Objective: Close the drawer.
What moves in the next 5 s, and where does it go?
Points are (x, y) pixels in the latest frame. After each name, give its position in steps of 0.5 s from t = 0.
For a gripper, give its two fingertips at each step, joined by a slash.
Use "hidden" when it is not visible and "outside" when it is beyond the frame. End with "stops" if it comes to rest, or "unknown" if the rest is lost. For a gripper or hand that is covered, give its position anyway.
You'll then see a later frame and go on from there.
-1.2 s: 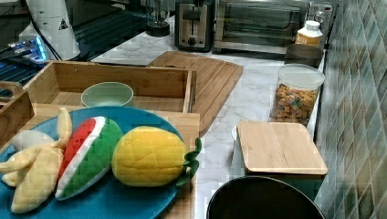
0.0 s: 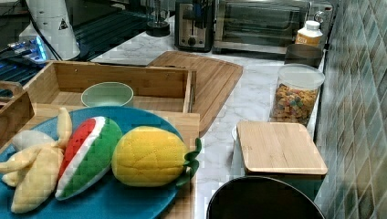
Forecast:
wooden drawer: (113, 91) (113, 91) (113, 91) (113, 91) (113, 91) (113, 91) (111, 95) (107, 105) (103, 116) hidden hidden
black robot gripper: (201, 28)/(201, 25) (179, 32)/(180, 29) (165, 41)/(166, 39) (153, 52)/(154, 50) (143, 61)/(144, 59) (135, 67)/(136, 64) (124, 71)/(125, 69) (125, 83)/(127, 80) (127, 94)/(128, 91) (124, 105)/(126, 102) (119, 115)/(120, 112)

